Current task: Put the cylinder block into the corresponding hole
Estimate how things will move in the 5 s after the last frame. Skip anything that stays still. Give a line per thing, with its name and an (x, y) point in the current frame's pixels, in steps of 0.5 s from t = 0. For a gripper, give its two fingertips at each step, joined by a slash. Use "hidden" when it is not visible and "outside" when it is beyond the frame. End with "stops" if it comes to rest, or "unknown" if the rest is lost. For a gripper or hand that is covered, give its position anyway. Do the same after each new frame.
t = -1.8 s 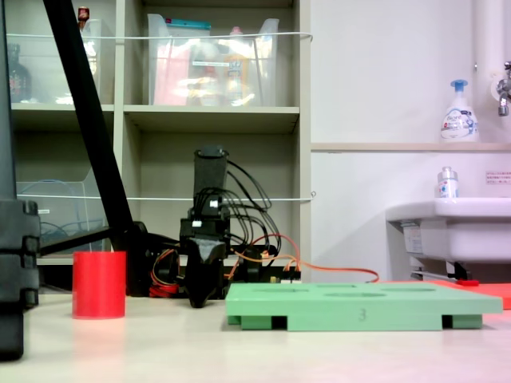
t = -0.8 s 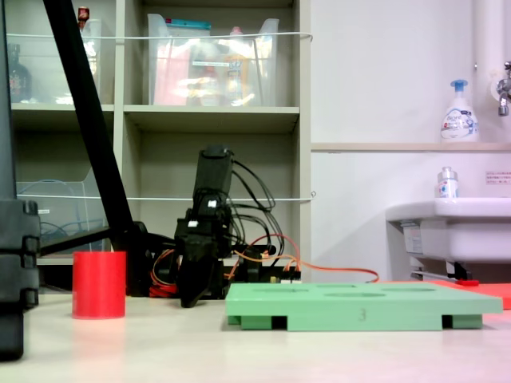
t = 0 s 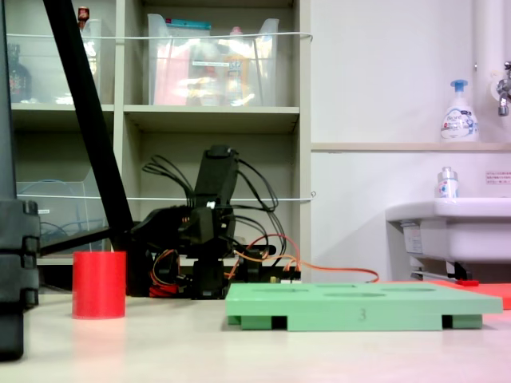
red cylinder block: (99, 285) (99, 285) (99, 285) (103, 285) (109, 281) (143, 247) (244, 215) (392, 230) (414, 247) (401, 254) (406, 265)
black robot gripper: (130, 232)/(180, 231) (113, 242)/(167, 243) (94, 258)/(145, 256) (88, 264)/(133, 266) (87, 263)/(129, 266) (115, 234)/(166, 233) (214, 206)/(270, 201) (370, 217)/(410, 215) (398, 235)/(423, 230) (386, 240)/(413, 234) (392, 251)/(418, 244)

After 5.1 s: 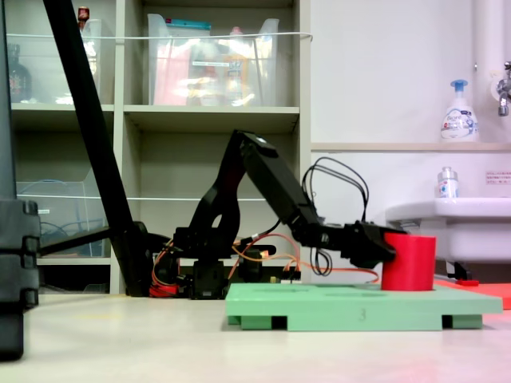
red cylinder block: (408, 267) (410, 284) stops
black robot gripper: (394, 254)/(420, 246) (388, 275)/(415, 261) (324, 239)/(338, 232) (252, 267)/(257, 265) (226, 291)/(230, 291) (207, 306)/(210, 306) (198, 306)/(201, 306) (197, 306)/(198, 307) (201, 306)/(203, 307) stops

